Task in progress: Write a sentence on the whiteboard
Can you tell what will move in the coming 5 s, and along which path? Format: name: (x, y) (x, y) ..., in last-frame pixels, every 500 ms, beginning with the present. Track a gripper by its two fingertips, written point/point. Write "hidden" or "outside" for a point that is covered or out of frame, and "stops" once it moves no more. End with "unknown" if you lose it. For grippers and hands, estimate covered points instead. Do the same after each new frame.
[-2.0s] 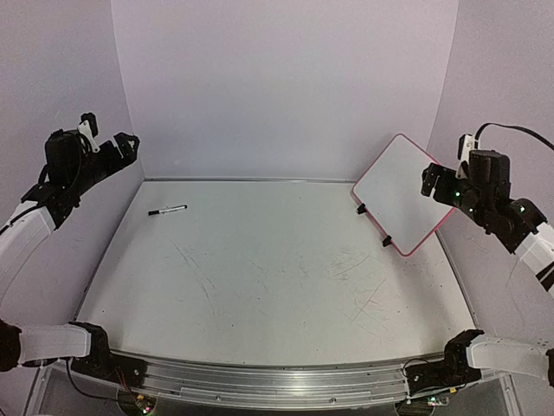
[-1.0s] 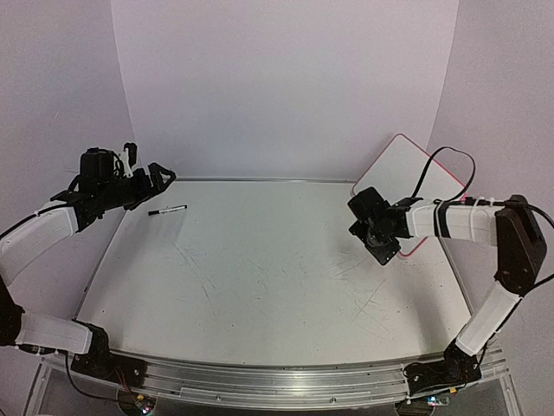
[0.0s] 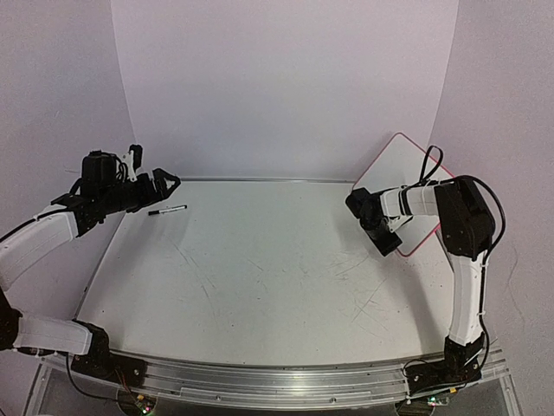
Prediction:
pink-framed whiteboard: (405, 194) (405, 194) (405, 194) (404, 194) (389, 192) (346, 199) (299, 211) (280, 224) stops
robot's left gripper: (155, 192)/(179, 181) (156, 193)/(180, 182) (156, 193)/(180, 182) (157, 194)/(181, 183) (166, 202)/(189, 190) (176, 208)/(200, 196) (189, 219)/(213, 208) (174, 219)/(199, 206) (144, 214)/(171, 200) (148, 205)/(170, 188) (150, 215)/(163, 199)
robot's right gripper: (382, 233)/(394, 249) (385, 239)/(392, 249) (386, 241)/(390, 245) (386, 242)/(388, 245) (381, 244)/(384, 246) (352, 250)/(356, 251) (317, 273)/(321, 273) (304, 286)/(313, 286) (297, 282)/(323, 280) (318, 267)/(345, 263) (342, 260)/(370, 257)

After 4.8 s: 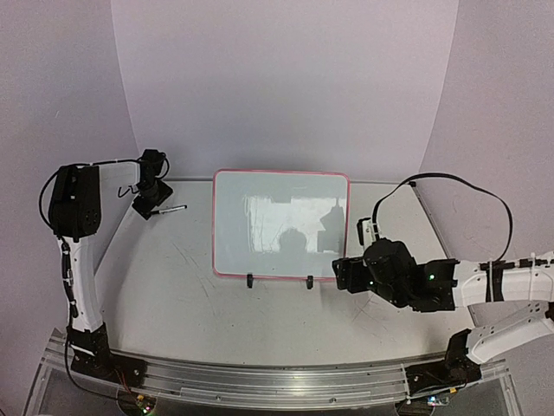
white marker pen: (168, 210) (168, 210) (168, 211) (160, 217) (159, 206) (194, 207) (215, 208) (220, 207) (265, 209) (282, 233) (281, 246)
black marker cap: (153, 212) (153, 212) (154, 214) (153, 205) (158, 182) (197, 181) (216, 183) (220, 181) (249, 192) (262, 230) (259, 243)
robot's left gripper: (148, 216)/(163, 199) (149, 218)/(161, 205) (147, 218)/(154, 212) (146, 217)/(148, 216) (151, 167)/(153, 165) (202, 171)/(203, 170) (216, 171)/(217, 170) (217, 170)/(220, 166) (209, 202)/(220, 189) (253, 250)/(259, 238) (259, 255)/(262, 250)
robot's right gripper: (333, 264)/(362, 260) (348, 257)/(376, 255) (348, 257)/(376, 254) (337, 255)/(366, 248) (277, 225)/(305, 214) (231, 205)/(254, 199) (214, 220)/(230, 223) (214, 224)/(215, 224) (278, 224)/(279, 222) (291, 249)/(291, 246) (290, 257)/(291, 253)

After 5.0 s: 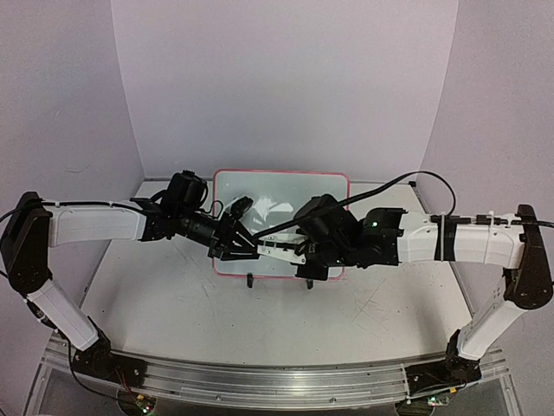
white marker pen: (281, 247) (279, 252) (284, 254) (303, 259) (322, 223) (314, 228) (317, 228) (319, 228) (312, 238) (290, 266) (280, 275)
black marker cap: (259, 244) (257, 249) (251, 251) (234, 255) hidden hidden hidden (170, 242) stops
robot's left gripper: (259, 255)/(262, 250) (259, 257)/(260, 255) (259, 256)/(260, 254) (238, 260)/(239, 259) (168, 274)/(171, 273) (158, 244)/(161, 244) (173, 233)/(176, 233) (168, 238)/(175, 238) (168, 198)/(188, 191) (254, 258)/(267, 248) (279, 276)/(284, 272)
robot's right gripper: (290, 257)/(291, 253) (293, 258)/(293, 254) (293, 256)/(293, 253) (310, 261)/(311, 258) (341, 225)/(343, 222) (325, 236)/(326, 233) (332, 236)/(334, 233) (329, 239)/(330, 236) (324, 243)/(325, 240) (298, 269)/(298, 265) (291, 268)/(290, 265)

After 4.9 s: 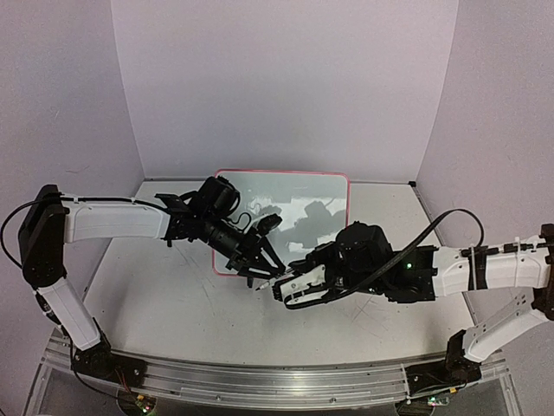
white marker pen: (281, 276) (276, 270) (265, 249) (259, 228) (268, 214) (272, 215) (274, 212) stops
robot's left gripper: (277, 277)/(284, 271) (281, 275)/(282, 274) (260, 255)/(262, 257) (254, 237)/(255, 240) (265, 222)/(266, 225) (267, 225)/(268, 228) (262, 216)/(271, 233) (257, 219)/(262, 228) stops
robot's right gripper: (292, 268)/(292, 265) (289, 261)/(288, 258) (299, 261)/(310, 218) (307, 194)/(332, 179) (273, 215)/(284, 214) (265, 211)/(271, 212) (268, 212)/(269, 212) (271, 210)/(272, 210) (272, 204)/(273, 204) (272, 206)/(273, 206) (264, 211)/(269, 212)

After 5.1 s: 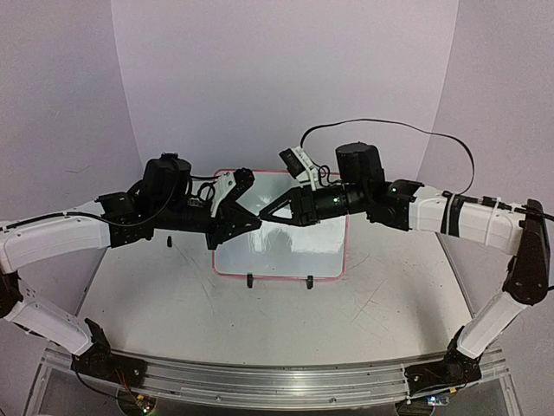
white marker pen: (270, 210) (267, 210) (267, 210) (306, 197) (339, 186) (359, 177) (371, 174) (371, 174) (359, 179) (346, 184) (304, 183)
robot's left gripper: (259, 222)/(260, 224) (256, 223)/(257, 225) (255, 222)/(256, 225) (207, 187)/(221, 197) (226, 271)/(245, 270) (240, 288)/(261, 290) (247, 284)/(267, 288) (260, 284)/(282, 291) (272, 285)/(298, 294) (253, 252)/(283, 259) (199, 214)/(215, 209)
robot's right gripper: (261, 215)/(265, 216) (257, 212)/(261, 214) (258, 212)/(259, 212) (295, 209)/(296, 208) (333, 183)/(335, 182) (353, 172)/(356, 171) (365, 169)/(367, 168) (365, 170)/(367, 168) (364, 170)/(366, 169) (353, 174)/(356, 173) (288, 181)/(290, 179)

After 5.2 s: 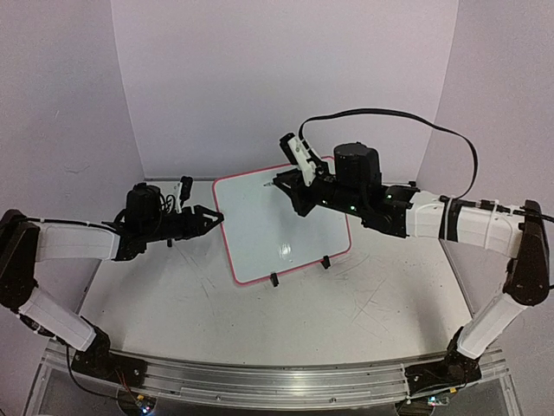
white marker pen: (285, 181) (248, 185) (246, 186) (244, 186) (242, 186) (242, 186) (242, 186) (242, 188) (241, 195) (242, 199) (250, 186)
robot's left gripper: (211, 221)/(222, 216) (217, 221)/(224, 218) (227, 220)/(227, 220) stops
robot's right gripper: (276, 180)/(277, 178) (240, 184)/(242, 182) (239, 185)/(241, 183) (235, 186)/(236, 185) (232, 189)/(233, 187) (232, 187)/(233, 185) (232, 187)/(234, 185) (232, 188)/(234, 186) (230, 200)/(232, 198) (233, 199)/(234, 198) (242, 186)/(243, 184)

